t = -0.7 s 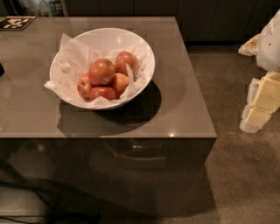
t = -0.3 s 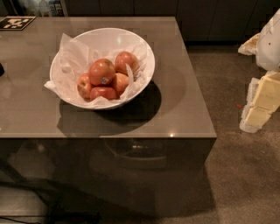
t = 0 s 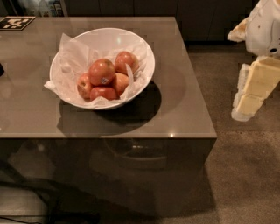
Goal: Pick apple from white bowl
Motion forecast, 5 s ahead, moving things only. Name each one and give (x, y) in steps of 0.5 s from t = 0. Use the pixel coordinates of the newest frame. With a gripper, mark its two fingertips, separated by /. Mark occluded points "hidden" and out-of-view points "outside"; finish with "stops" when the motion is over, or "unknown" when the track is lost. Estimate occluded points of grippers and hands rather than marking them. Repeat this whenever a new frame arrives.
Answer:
white gripper with yellow fingers: (240, 117)/(229, 38) (214, 101)/(199, 20) (179, 93)/(160, 12) (168, 84)/(151, 5) (154, 70)/(140, 1) (137, 54)/(125, 0) (124, 55)/(115, 0) (118, 65)/(110, 5) (112, 80)/(106, 22) (108, 90)/(103, 33) (110, 91)/(104, 35)

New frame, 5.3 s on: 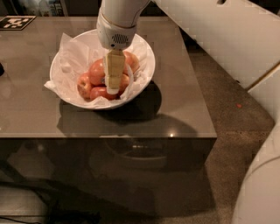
red apple with sticker: (102, 72) (102, 72) (102, 72) (102, 72) (102, 72) (102, 72) (100, 73) (100, 72) (102, 70) (109, 58) (115, 44)
white gripper with yellow fingers: (112, 92)/(106, 37) (112, 93)/(107, 42) (111, 89)/(105, 40) (107, 95)/(100, 46) (103, 101)/(95, 53) (102, 99)/(94, 58) (102, 97)/(95, 63) (102, 94)/(95, 63) (101, 86)/(97, 60) (105, 73)/(105, 47) (110, 59)/(111, 35)

